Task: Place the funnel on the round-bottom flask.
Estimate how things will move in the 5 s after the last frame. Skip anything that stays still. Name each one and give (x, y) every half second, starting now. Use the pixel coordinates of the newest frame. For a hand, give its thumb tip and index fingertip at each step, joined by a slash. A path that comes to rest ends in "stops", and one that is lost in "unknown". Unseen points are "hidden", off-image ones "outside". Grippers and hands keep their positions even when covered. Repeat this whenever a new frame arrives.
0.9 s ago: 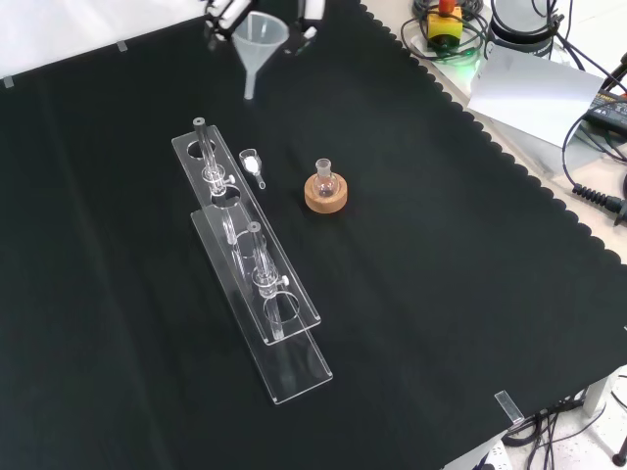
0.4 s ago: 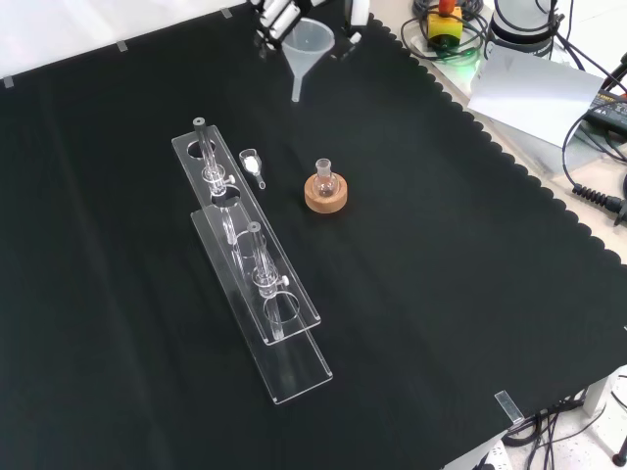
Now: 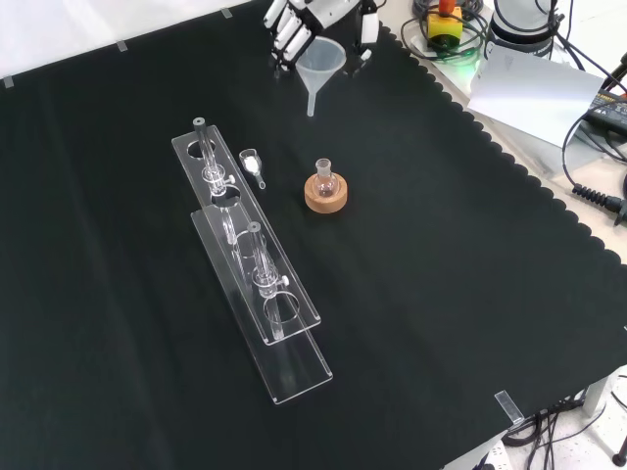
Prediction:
translucent plastic funnel: (319, 66) (322, 92) (323, 106) (323, 108) (322, 108) (319, 109) (321, 115) (322, 121) (322, 122) (322, 125) (321, 129)
white five-fingered robot hand: (348, 73)/(278, 74) (351, 97)/(284, 103) (352, 109)/(285, 118) (351, 111)/(286, 122) (349, 112)/(285, 122) (346, 113)/(282, 124) (348, 118)/(285, 131) (350, 123)/(287, 137) (349, 124)/(286, 139) (348, 127)/(286, 142) (348, 131)/(285, 146)

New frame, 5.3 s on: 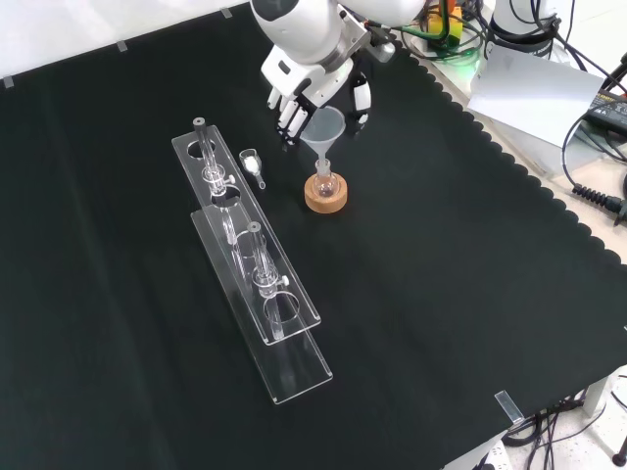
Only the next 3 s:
translucent plastic funnel: (322, 131) (323, 133) (324, 135) (322, 140) (320, 145) stops
white five-fingered robot hand: (349, 133)/(286, 148) (351, 135)/(288, 152) (352, 138)/(289, 155) (357, 140)/(284, 155) (362, 143)/(278, 155) (356, 124)/(273, 129) (349, 105)/(268, 104)

